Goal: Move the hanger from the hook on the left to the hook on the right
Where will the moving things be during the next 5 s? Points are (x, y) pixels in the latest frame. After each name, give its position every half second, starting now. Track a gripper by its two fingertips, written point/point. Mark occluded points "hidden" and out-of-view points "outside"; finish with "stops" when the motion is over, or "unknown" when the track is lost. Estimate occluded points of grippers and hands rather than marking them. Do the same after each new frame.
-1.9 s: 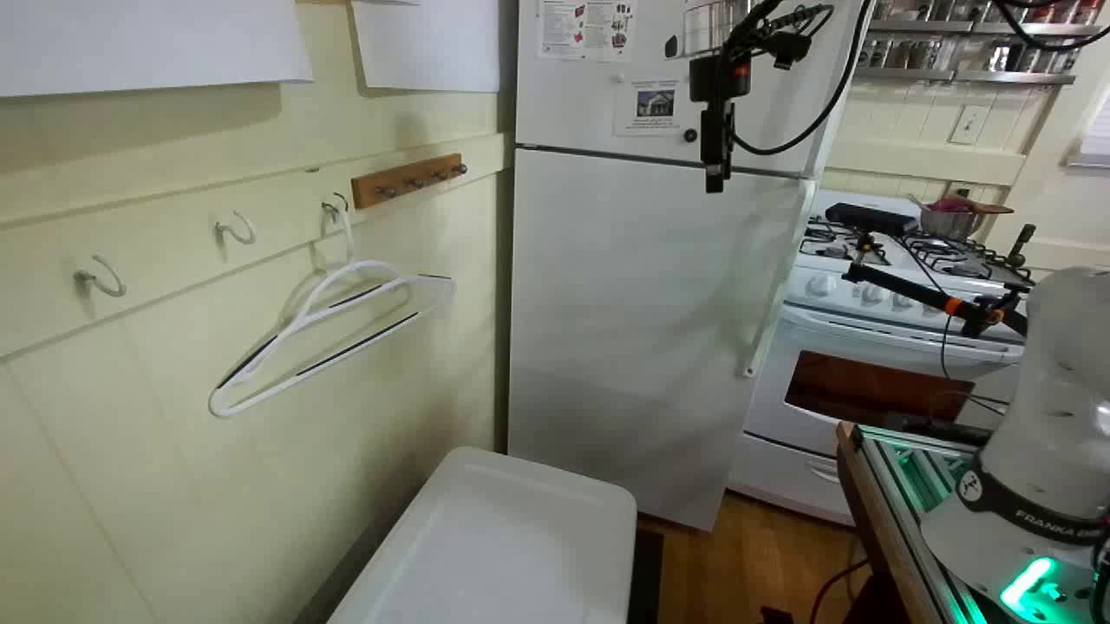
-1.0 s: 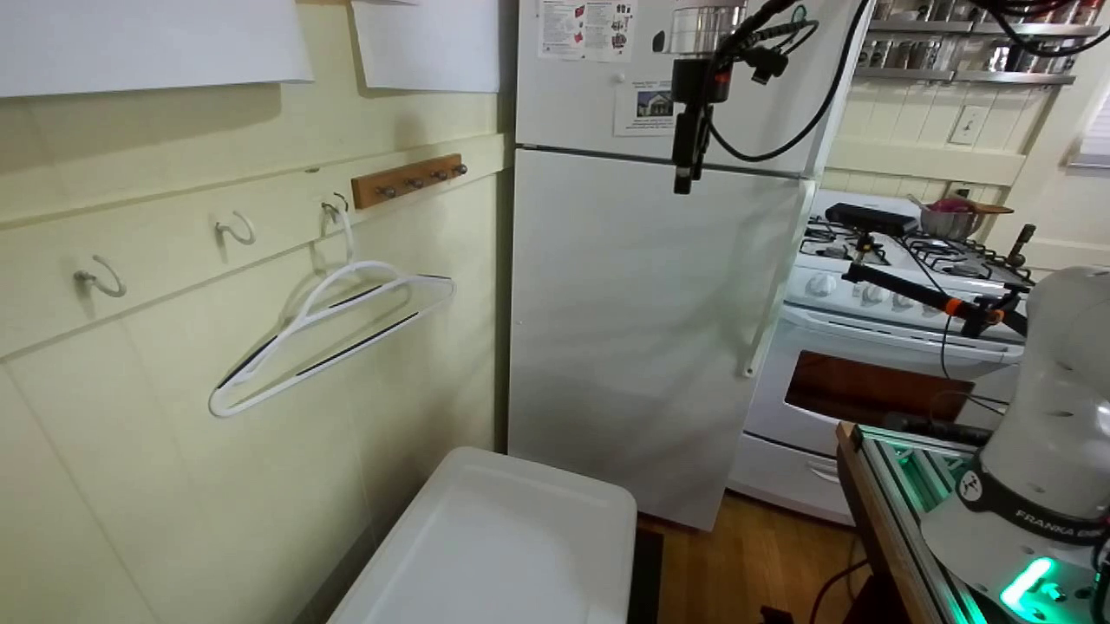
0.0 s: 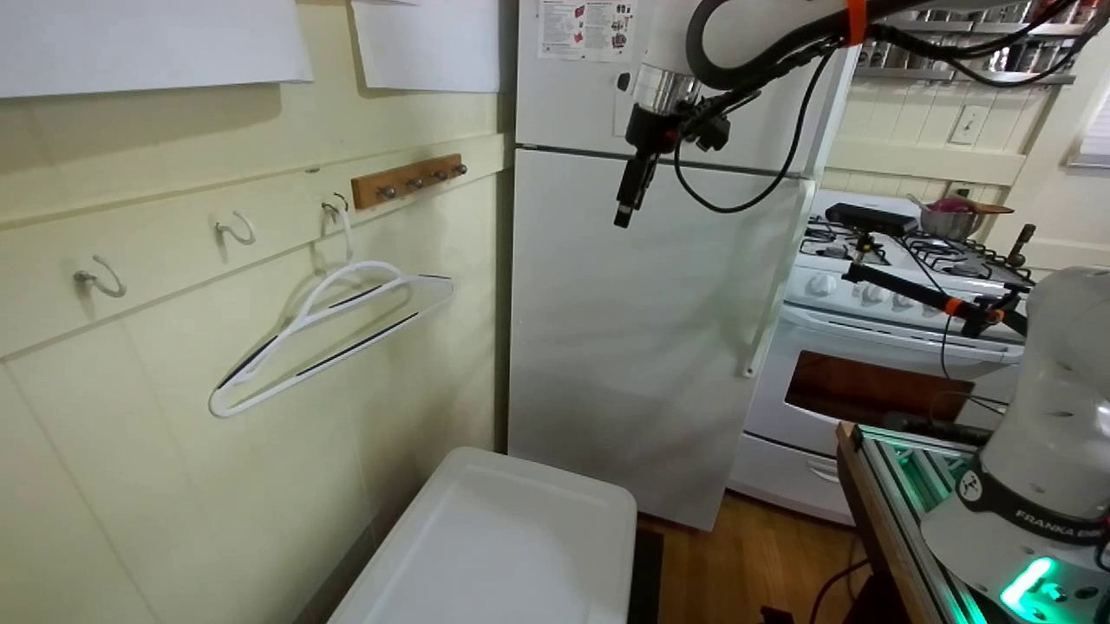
gripper: (633, 208)/(622, 226) (610, 219)/(601, 239) (546, 243)/(546, 265) (519, 252)/(525, 273) (510, 243)/(515, 269) (484, 242)/(487, 276) (467, 251)/(468, 289) (467, 257)/(464, 296) (458, 260)/(455, 297) (447, 272)/(446, 289) (450, 277)/(450, 278)

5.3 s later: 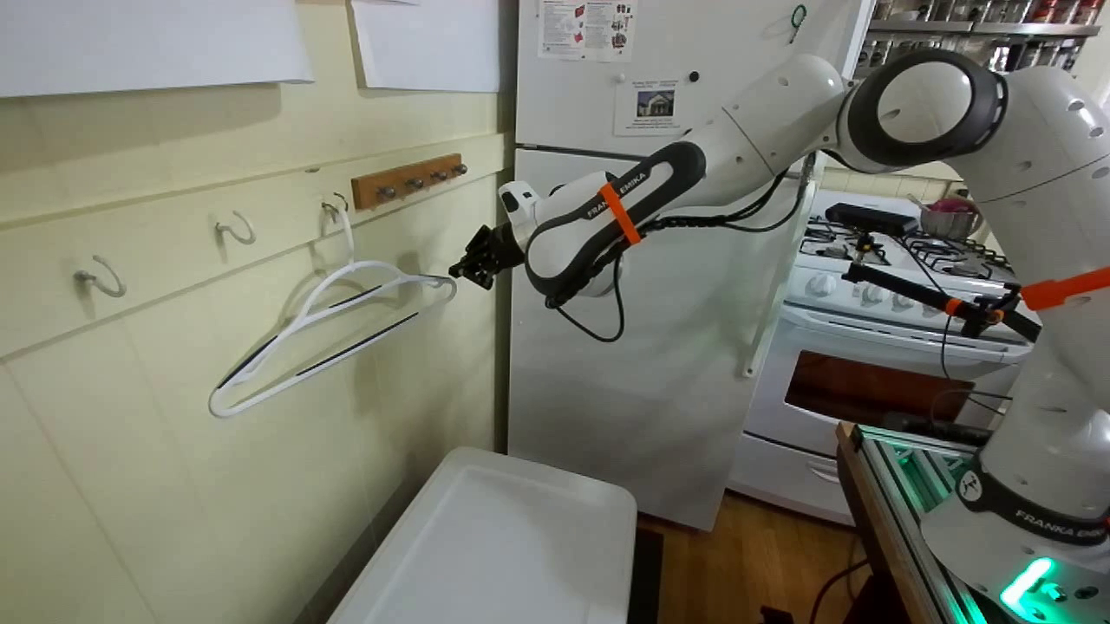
white plastic hanger: (330, 317) (330, 317) (330, 317) (330, 317) (330, 317) (330, 317) (330, 317) (330, 317) (327, 314) (324, 308) (326, 291)
gripper: (452, 272)/(452, 273) (447, 256)/(447, 257) (457, 238)/(454, 263) (485, 244)/(489, 281) (475, 261)/(485, 296) (447, 265)/(460, 302) (426, 257)/(435, 298) (422, 262)/(426, 298) (420, 278)/(421, 290) (420, 275)/(420, 283) (424, 259)/(423, 267)

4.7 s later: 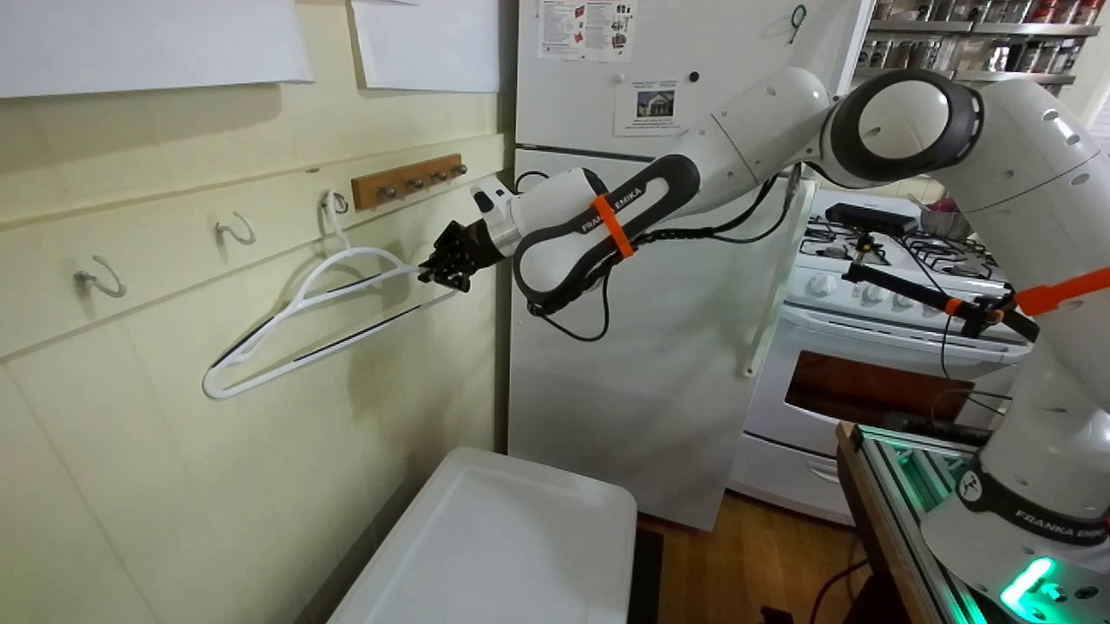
white plastic hanger: (324, 305) (330, 281) (357, 280) (379, 277) (394, 269) (395, 269) (394, 270) (384, 272) (373, 278) stops
gripper: (421, 270)/(421, 279) (431, 257)/(431, 266) (455, 260)/(455, 268) (473, 255)/(473, 263) (486, 246)/(486, 254) (482, 244)/(483, 252) (479, 240)/(480, 248) (466, 240)/(467, 247) (456, 245)/(457, 252) (442, 259)/(443, 267) (442, 264)/(443, 271)

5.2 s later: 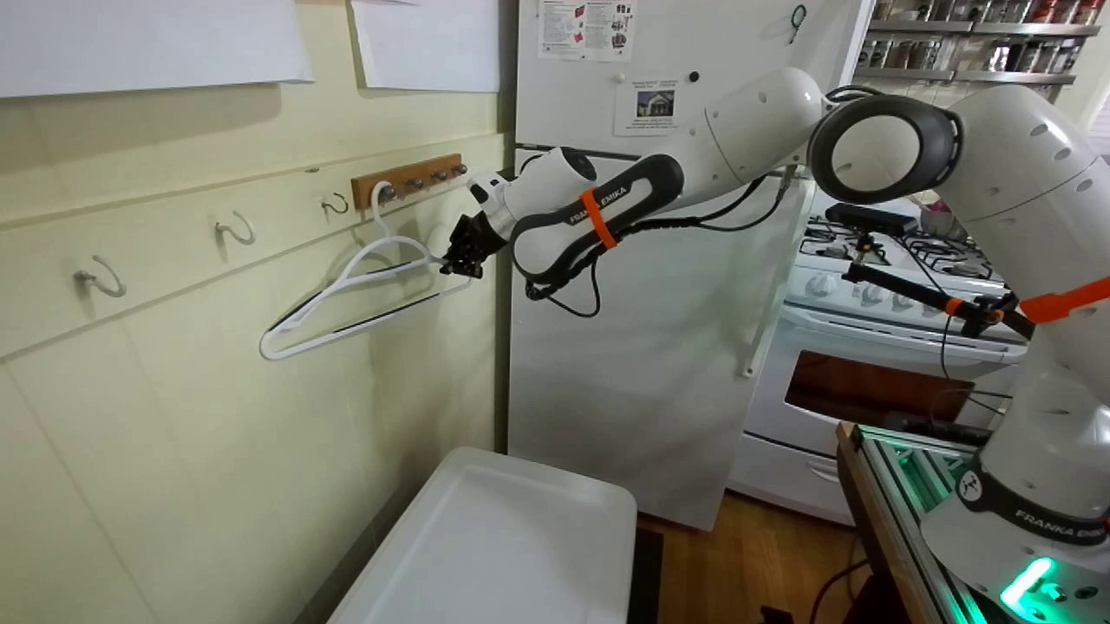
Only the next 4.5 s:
gripper: (443, 264)/(444, 271) (444, 259)/(446, 275) (446, 245)/(449, 282) (451, 243)/(451, 280) (469, 237)/(463, 271) (488, 236)/(484, 270) (522, 255)/(520, 286) (562, 267)/(558, 292) (562, 270)/(551, 295) (559, 271)/(543, 295)

